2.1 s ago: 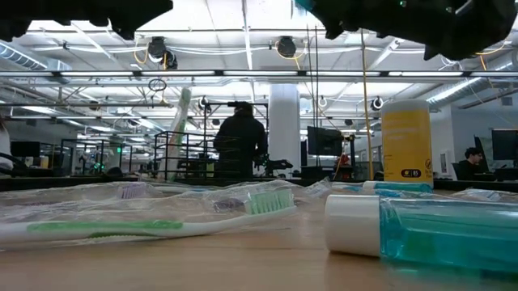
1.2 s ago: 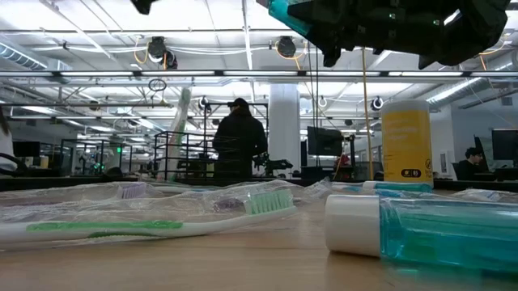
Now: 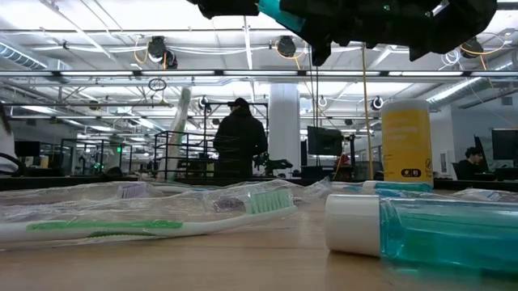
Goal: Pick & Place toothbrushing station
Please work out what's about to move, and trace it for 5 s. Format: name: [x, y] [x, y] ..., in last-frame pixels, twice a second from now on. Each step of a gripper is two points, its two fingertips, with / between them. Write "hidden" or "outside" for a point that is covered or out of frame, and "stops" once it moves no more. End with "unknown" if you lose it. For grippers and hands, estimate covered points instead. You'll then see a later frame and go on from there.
small blue mouthwash bottle: [275, 10] [275, 10] [274, 11] [271, 17] [237, 37] [226, 62] [215, 85] [202, 108] [190, 114] [188, 114] [200, 122]
robot's left gripper: [261, 11]/outside [263, 6]/outside [263, 3]/outside [259, 10]/[259, 5] [226, 38]/[225, 35] [222, 46]/[221, 43] [213, 92]/[212, 91] [201, 103]/[203, 101] [181, 104]/[183, 104] [188, 102]/[191, 101] [194, 107]/[198, 106]
robot's right gripper: [278, 9]/[275, 19] [278, 10]/[275, 20] [278, 11]/[275, 21] [278, 10]/[274, 23] [279, 28]/[274, 41] [277, 37]/[274, 49] [278, 41]/[275, 52] stops

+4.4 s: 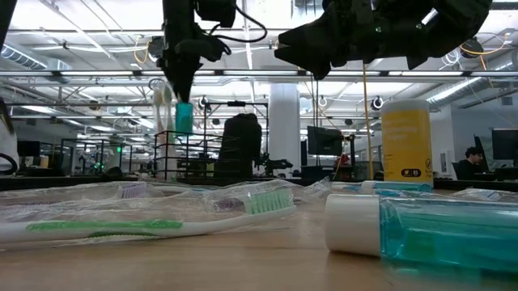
small blue mouthwash bottle: [184, 114] [200, 117] [199, 140] [200, 155] [200, 155] [201, 155] [202, 155] [205, 155] [207, 155] stops
robot's left gripper: [180, 103]/[183, 102] [195, 104]/[199, 102] [194, 131]/[198, 130] [197, 143]/[201, 142] [196, 143]/[201, 143] [196, 143]/[201, 143] [199, 143]/[204, 142] [201, 142]/[205, 140] [202, 142]/[206, 140] [200, 143]/[205, 140] [192, 123]/[196, 120]

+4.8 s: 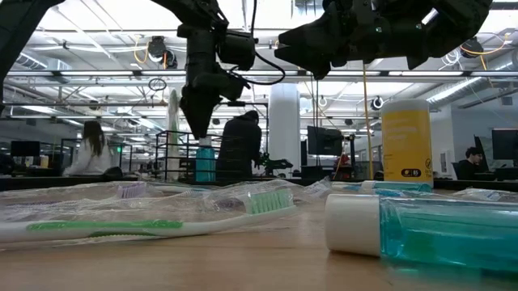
robot's left gripper: [193, 139]/[197, 136] [186, 78]/[191, 71] [158, 24]/[157, 12] [168, 52]/[161, 35] [175, 93]/[169, 79] [181, 93]/[175, 78] [184, 99]/[181, 87] stops
robot's right gripper: [278, 42]/[275, 54] [278, 43]/[275, 55] [278, 44]/[275, 57] [278, 44]/[275, 57] [279, 46]/[275, 58] [279, 46]/[275, 59] [279, 45]/[276, 59] [298, 119]/[302, 120] [320, 118]/[326, 122] [370, 163]/[382, 162] [377, 178]/[387, 177]

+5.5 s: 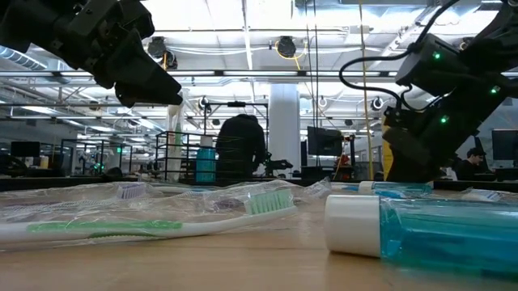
wrapped blue toothbrush: [353, 188] [352, 187] [315, 145] [262, 62] [229, 71] [246, 115] [239, 118] [233, 124] [229, 133] stops
robot's left gripper: [184, 101]/[182, 89] [184, 101]/[182, 89] [181, 96]/[177, 82] [166, 64]/[160, 48] [164, 75]/[160, 62] stops
robot's right gripper: [396, 190]/[405, 187] [395, 187]/[398, 186] [358, 157]/[359, 156] [307, 65]/[307, 64] [268, 50]/[267, 47] [271, 84]/[269, 82] [255, 97]/[251, 94] [237, 83]/[230, 72] [235, 85]/[228, 71] [247, 79]/[247, 66] [285, 130]/[286, 122]

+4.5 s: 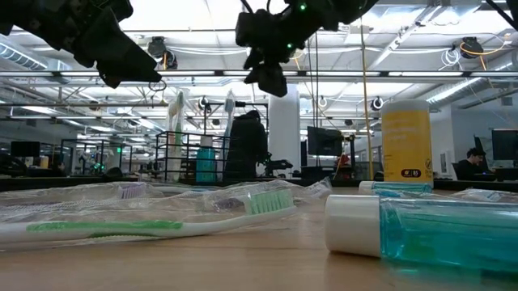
robot's right gripper: [247, 79]/[247, 66] [285, 130]/[286, 122] [324, 166]/[321, 162] [321, 192]/[319, 180] [323, 185]/[332, 180] [309, 173]/[326, 176] [309, 187]/[326, 192] [315, 187]/[320, 189] [307, 172]/[308, 173] [299, 169]/[312, 175] [301, 172]/[314, 178]

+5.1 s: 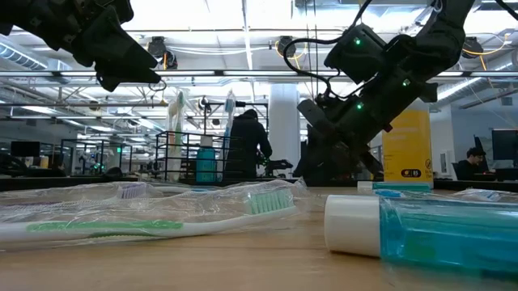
wrapped gray toothbrush: [335, 196] [336, 196] [336, 193] [325, 170] [283, 92] [248, 53] [231, 90] [226, 121] [228, 134] stops
robot's right gripper: [301, 172]/[313, 177] [301, 174]/[312, 179] [296, 187]/[304, 190] [282, 164]/[283, 165] [265, 31]/[266, 32] outside [224, 42]/[224, 43] [221, 69]/[222, 69] [230, 79]/[232, 78] [227, 81]/[237, 78] [241, 88]/[259, 76]

